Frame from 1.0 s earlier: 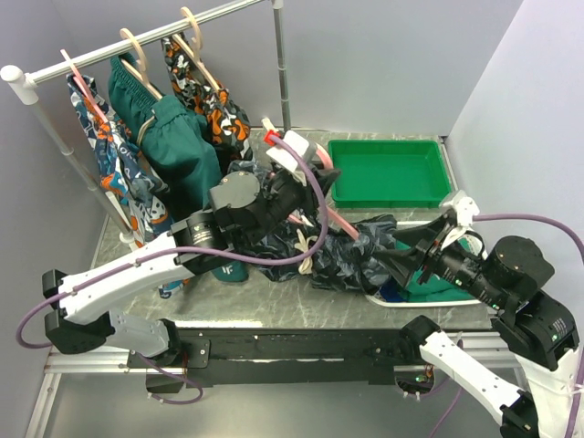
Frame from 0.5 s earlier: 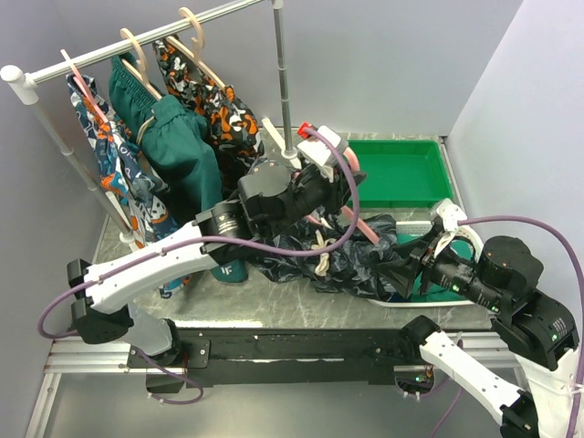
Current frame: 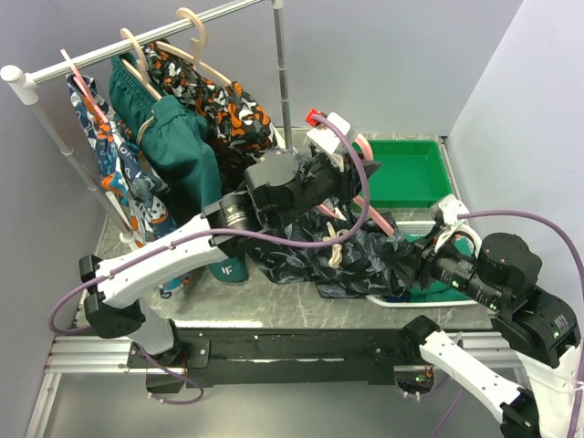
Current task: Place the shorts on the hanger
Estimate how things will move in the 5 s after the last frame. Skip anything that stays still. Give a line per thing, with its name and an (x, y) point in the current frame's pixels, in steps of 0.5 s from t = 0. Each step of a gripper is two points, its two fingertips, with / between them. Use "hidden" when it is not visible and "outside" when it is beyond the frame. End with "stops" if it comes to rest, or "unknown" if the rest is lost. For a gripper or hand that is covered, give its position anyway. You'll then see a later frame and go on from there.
dark leaf-patterned shorts: (325, 239) (332, 241) (336, 237) (345, 225) (346, 202) (331, 178) (314, 153) (296, 146) (279, 139) (265, 130) (264, 128)
pink plastic hanger: (355, 190) (366, 185) (371, 185) (385, 171) (374, 136) (338, 99) (315, 60) (283, 57) (255, 53) (236, 47) (236, 44)
robot's left gripper: (375, 158)/(380, 162) (385, 152)/(396, 160) (354, 141)/(392, 155) (317, 118)/(351, 114) (283, 148)/(313, 139) (245, 157)/(275, 144) (251, 157)/(281, 150) (240, 158)/(268, 155) (235, 170)/(262, 169) (238, 183)/(264, 185) (239, 185)/(264, 187)
robot's right gripper: (380, 252)/(390, 244) (392, 246)/(394, 245) (399, 247)/(402, 245) (410, 241)/(413, 240) (397, 202)/(400, 202) (371, 164)/(374, 163) (342, 128)/(345, 127) (309, 120)/(312, 119) (284, 109)/(287, 108) (266, 106)/(269, 105) (265, 98)/(268, 97)

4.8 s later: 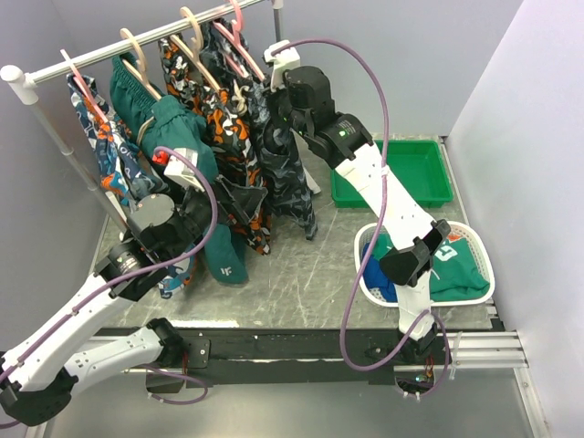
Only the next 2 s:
pink plastic hanger: (237, 44) (234, 44) (230, 46) (226, 50) (227, 51)
robot's left gripper: (239, 185)/(264, 187) (239, 185)/(265, 187) (239, 185)/(265, 188) (241, 186)/(267, 188) (262, 195)/(290, 198)
robot's right gripper: (266, 103)/(269, 102) (262, 100)/(265, 98) (259, 104)/(262, 103) (250, 94)/(280, 84) (308, 145)/(342, 141)

